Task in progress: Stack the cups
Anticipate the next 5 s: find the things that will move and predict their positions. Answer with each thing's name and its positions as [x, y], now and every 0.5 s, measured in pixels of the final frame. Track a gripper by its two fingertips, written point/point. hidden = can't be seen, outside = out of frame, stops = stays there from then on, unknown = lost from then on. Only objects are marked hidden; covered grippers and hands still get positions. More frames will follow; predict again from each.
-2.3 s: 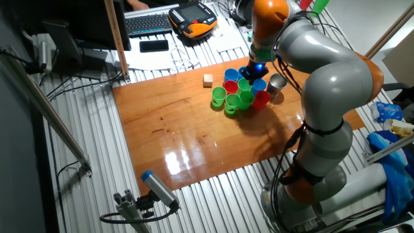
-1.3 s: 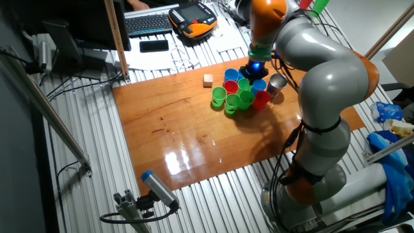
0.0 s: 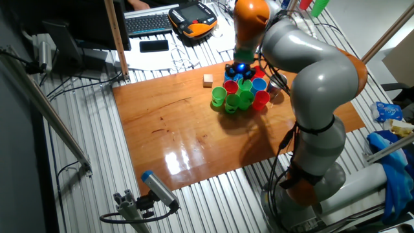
green plastic cup: [219, 96] [219, 96] [219, 96] [219, 96] [219, 96] [219, 96] [218, 97] [217, 97] [216, 94] [217, 87] [222, 81]
green plastic cup: [232, 104] [232, 104] [232, 104] [232, 104] [232, 104] [232, 104] [232, 103] [231, 100] [229, 98] [231, 91] [235, 83]
gripper: [230, 82]/[239, 84] [218, 86]/[228, 89] [220, 88]/[229, 91] [220, 90]/[229, 93] [220, 92]/[229, 95] [221, 94]/[229, 98] [223, 98]/[226, 99] [223, 96]/[224, 96] [222, 91]/[222, 92] [224, 82]/[225, 82] [231, 75]/[232, 75]

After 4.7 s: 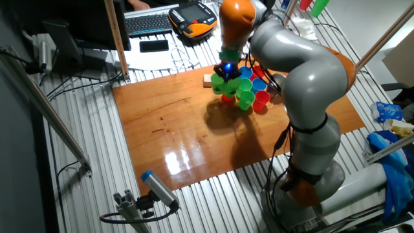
green plastic cup: [218, 83] [224, 79] [229, 76] [230, 77] [232, 77] [232, 77] [232, 78] [232, 78] [232, 80] stops
green plastic cup: [232, 87] [238, 80] [243, 76] [244, 77] [245, 77] [245, 77] [245, 76] [245, 76] stops
gripper: [225, 80]/[226, 81] [232, 74]/[233, 74] [235, 73]/[236, 73] [238, 72]/[238, 72] [238, 74]/[239, 74] [238, 73]/[239, 73] [238, 74]/[239, 73] stops

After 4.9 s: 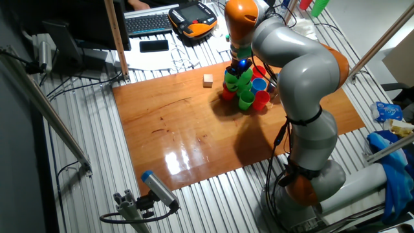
green plastic cup: [232, 81] [231, 87] [230, 90] stops
gripper: [237, 77]/[238, 77] [237, 77]/[238, 76] [237, 77]/[238, 76] [238, 77]/[243, 75] [248, 76]/[248, 76] [249, 76]/[249, 76] [250, 76]/[250, 76] [250, 81]/[253, 81] [251, 89]/[257, 89] [252, 94]/[258, 93] [252, 96]/[257, 95]

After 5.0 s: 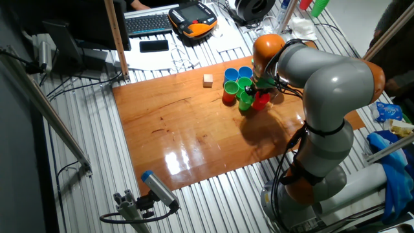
green plastic cup: [246, 100] [246, 100] [247, 100] [248, 99] [245, 94] [241, 88] [238, 84] [237, 82] stops
red plastic cup: [261, 100] [261, 100] [261, 100] [261, 98] [259, 94] [256, 88] [253, 84] [252, 82] stops
gripper: [252, 96]/[257, 96] [251, 98]/[256, 98] [253, 98]/[254, 98] [253, 96]/[254, 96] [251, 90]/[252, 90] [249, 84]/[250, 84] [245, 79]/[246, 79] stops

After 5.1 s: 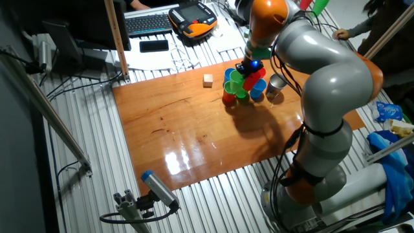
green plastic cup: [237, 80] [235, 80] [234, 80] [233, 81] [233, 81] [233, 83] [232, 85] stops
gripper: [244, 77]/[245, 77] [242, 73]/[243, 73] [240, 75]/[241, 75] [239, 76]/[240, 76] [240, 77]/[241, 76] [240, 78]/[241, 78] [239, 78]/[241, 78] [237, 74]/[240, 73] [236, 70]/[241, 70] stops

